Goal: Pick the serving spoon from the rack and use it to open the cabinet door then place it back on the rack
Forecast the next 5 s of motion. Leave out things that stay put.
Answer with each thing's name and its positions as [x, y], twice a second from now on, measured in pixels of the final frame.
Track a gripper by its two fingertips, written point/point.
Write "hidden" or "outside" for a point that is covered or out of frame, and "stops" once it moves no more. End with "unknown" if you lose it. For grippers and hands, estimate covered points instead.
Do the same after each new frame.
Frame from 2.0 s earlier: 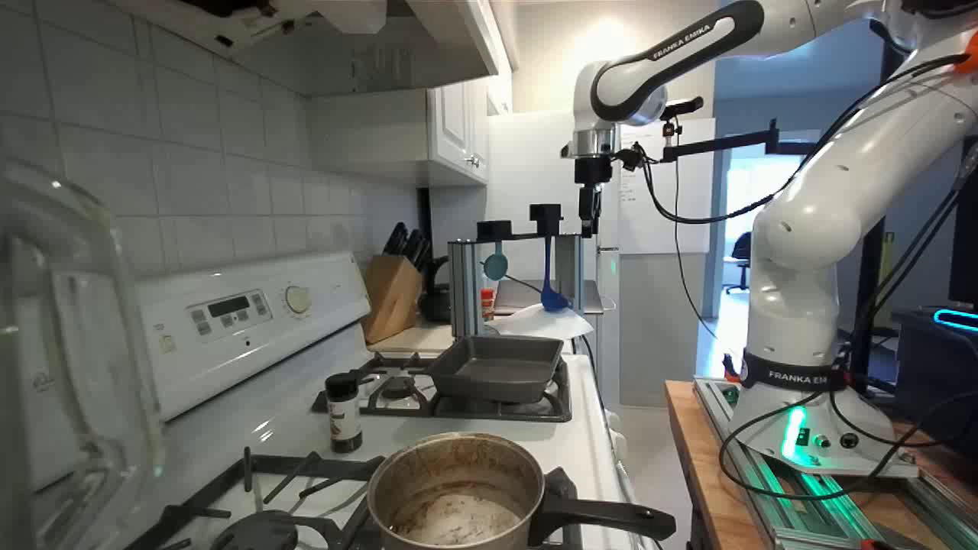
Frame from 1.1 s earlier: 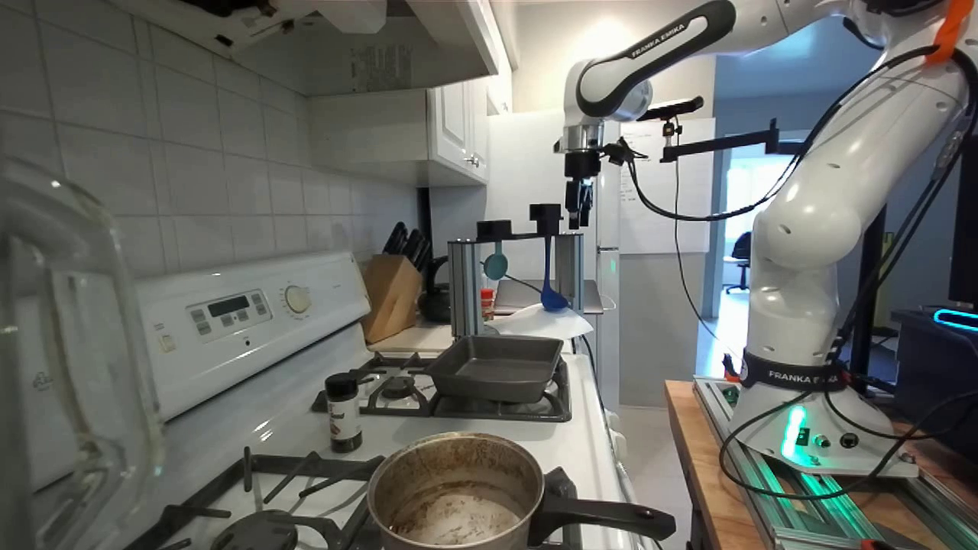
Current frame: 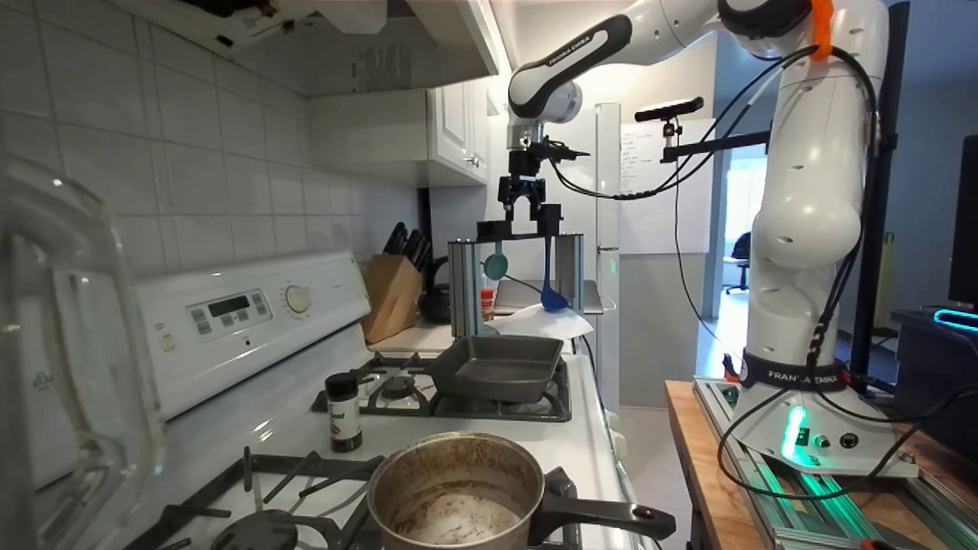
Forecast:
gripper: [533, 219]/[510, 221] [524, 221]/[500, 223] [521, 220]/[498, 222] [518, 219]/[494, 221] [516, 223]/[492, 225] [511, 228]/[487, 229] stops

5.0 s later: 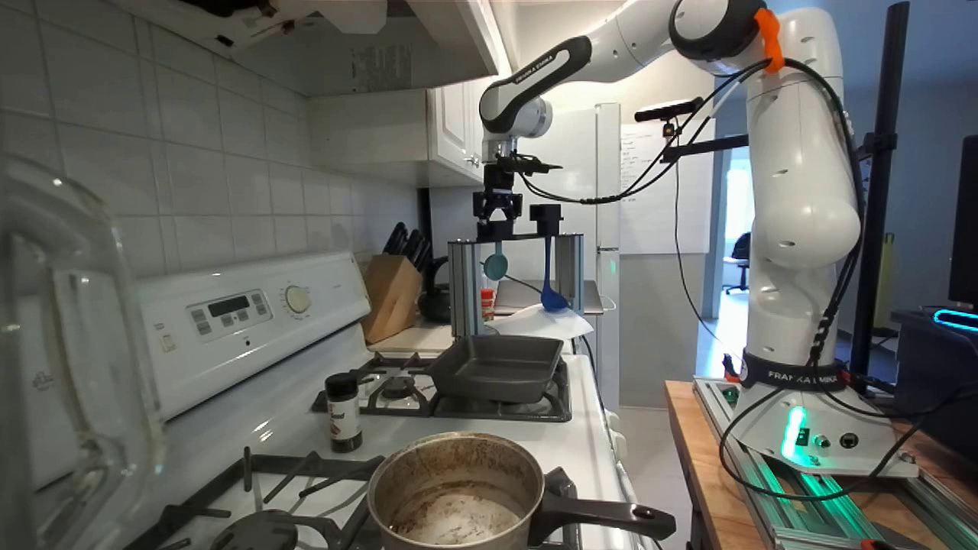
teal serving spoon with black block handle: [495, 247] [495, 247] [496, 247] [500, 246] [511, 240] [529, 214] [522, 174] [514, 157] [507, 148] [500, 140] [493, 139]
gripper: [509, 233]/[488, 234] [508, 233]/[488, 234] [505, 233]/[492, 234] [509, 231]/[496, 231] [519, 232]/[506, 232] [540, 203]/[529, 201] [542, 170]/[531, 163] [520, 135]/[508, 126] [513, 134]/[501, 127] stops

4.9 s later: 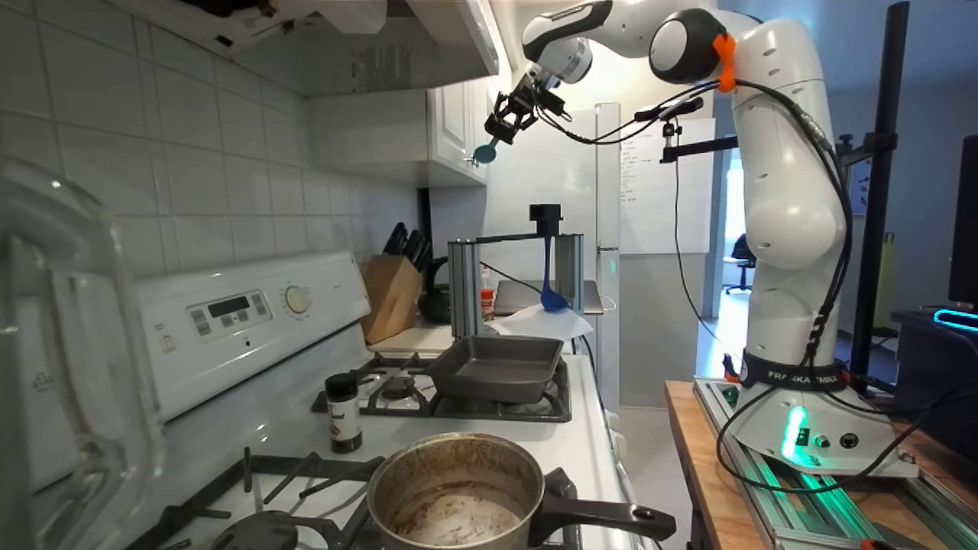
teal serving spoon with black block handle: [494, 139] [489, 142] [487, 142] [490, 141] [493, 141] [495, 140] [503, 139] [514, 140] [530, 136] [545, 131] [555, 128]
white cabinet door: [449, 86] [449, 86] [449, 86] [450, 86] [451, 86] [452, 86] [457, 86] [464, 85] [474, 84] [483, 83] [489, 81]
gripper: [507, 135]/[495, 129] [502, 141]/[491, 134] [502, 140]/[491, 134] [505, 139]/[493, 132] [505, 139]/[494, 133] [508, 138]/[496, 131] [515, 138]/[503, 130] [526, 137]/[513, 129] [541, 134]/[527, 126] [556, 129]/[542, 120] [563, 127]/[550, 117]

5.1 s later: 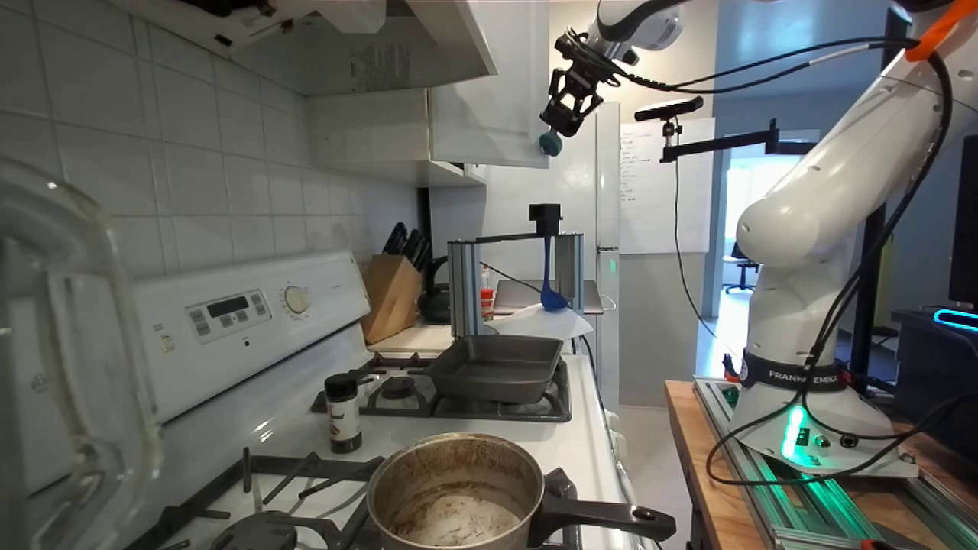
teal serving spoon with black block handle: [558, 127] [562, 127] [564, 128] [566, 128] [567, 128] [567, 128] [567, 128] hidden hidden [536, 125] [536, 145]
gripper: [564, 126]/[551, 116] [568, 126]/[555, 116] [570, 130]/[556, 119] [574, 129]/[559, 118] [574, 130]/[559, 120] [573, 131]/[558, 121] [571, 131]/[556, 121] [566, 119]/[551, 109] [556, 110]/[540, 98] [548, 121]/[531, 111] [551, 152]/[532, 146]

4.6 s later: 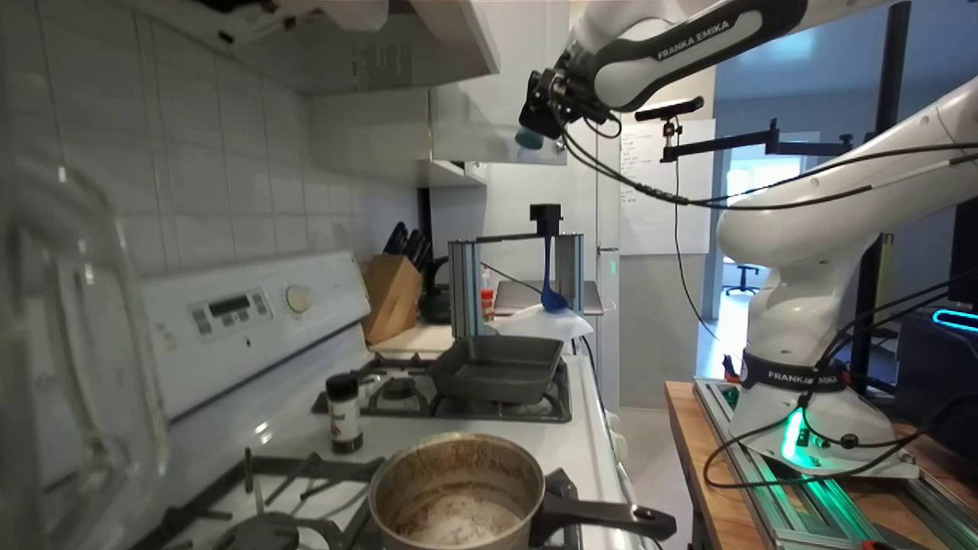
teal serving spoon with black block handle: [536, 125] [536, 150] [536, 175] [533, 190] [530, 202] [526, 215] [521, 225] [516, 233] [511, 241] stops
gripper: [549, 126]/[532, 118] [551, 156]/[533, 151] [553, 166]/[535, 163] [543, 185]/[526, 183] [541, 193]/[524, 191] [539, 204]/[525, 204] [534, 212]/[521, 213] [527, 219]/[515, 221] [522, 229]/[510, 230] stops

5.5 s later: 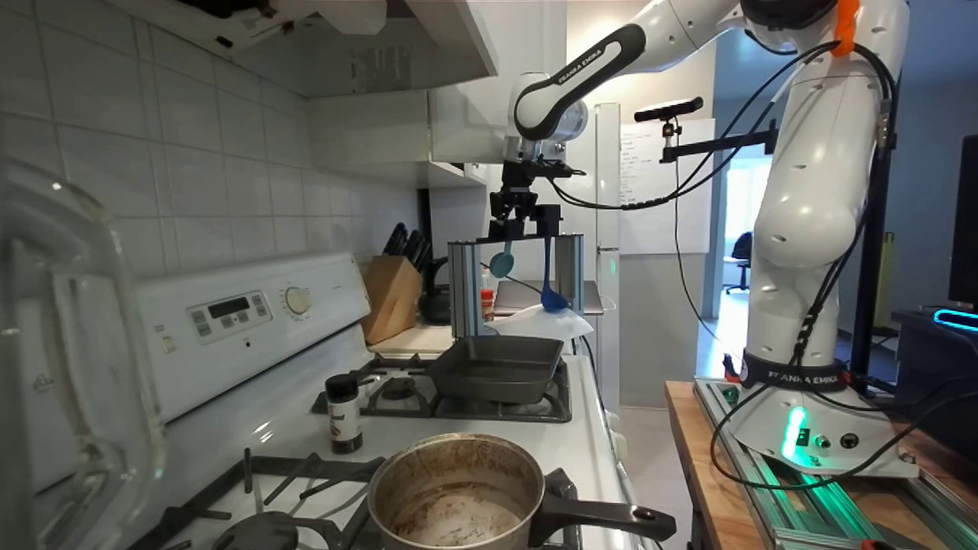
gripper: [516, 232]/[502, 233] [515, 224]/[490, 227] [513, 220]/[488, 222] [528, 209]/[502, 213] [543, 210]/[522, 214] [527, 227]/[520, 228] [517, 232]/[516, 232] [513, 231]/[513, 231] stops

